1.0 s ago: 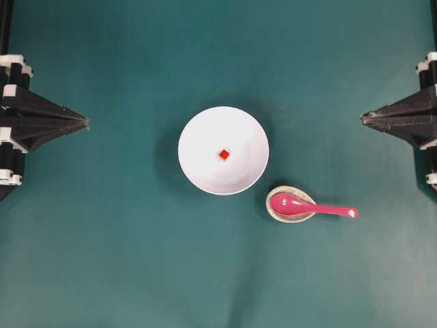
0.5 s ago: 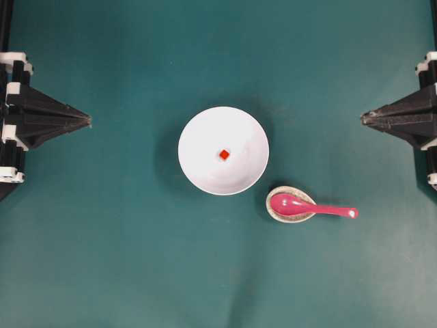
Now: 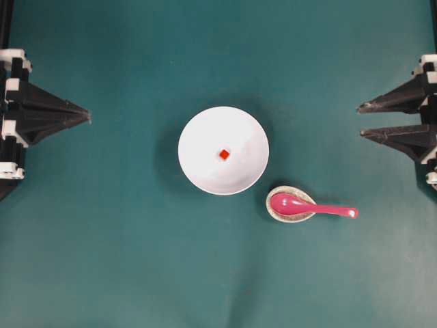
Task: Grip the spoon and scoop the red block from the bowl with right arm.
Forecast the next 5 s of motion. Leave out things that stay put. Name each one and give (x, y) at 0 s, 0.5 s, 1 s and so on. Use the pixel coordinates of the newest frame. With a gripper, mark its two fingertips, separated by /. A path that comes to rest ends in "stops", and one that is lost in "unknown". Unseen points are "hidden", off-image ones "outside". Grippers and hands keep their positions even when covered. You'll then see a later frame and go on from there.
pink spoon: (309, 206) (309, 206) (309, 206) (309, 206) (309, 206) (308, 205) (308, 204) (304, 199) (297, 189) (278, 153) (234, 143)
robot's right gripper: (366, 146)/(362, 99) (342, 165)/(338, 125) (325, 201)/(327, 164) (330, 226)/(333, 191) (331, 223)/(334, 189) (331, 218)/(333, 190) (330, 218)/(333, 193) (330, 217)/(331, 194) (332, 220)/(331, 195) (308, 172)/(309, 150) (262, 151)/(266, 134)

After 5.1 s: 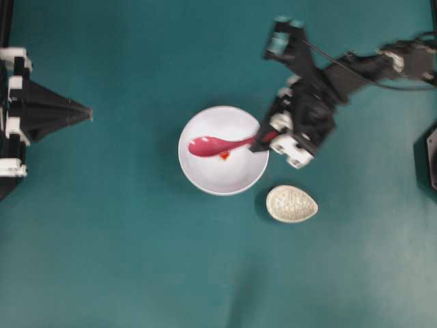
pink spoon: (228, 143) (245, 140) (251, 158) (248, 152) (231, 146) (230, 160) (225, 157) (233, 151) (248, 138) (245, 127) (241, 122)
small red block: (224, 154) (224, 154) (222, 154) (218, 152) (199, 150) (197, 162) (200, 157) (210, 149) (223, 135) (220, 123) (216, 118)
robot's right gripper: (253, 154)/(257, 137) (262, 152)/(271, 134) (272, 169)/(280, 149) (265, 165)/(272, 145) (250, 160)/(257, 141) (249, 175)/(255, 154) (239, 172)/(245, 151) (250, 165)/(257, 145) (272, 155)/(278, 134) (272, 145)/(277, 123) (271, 143)/(275, 119)

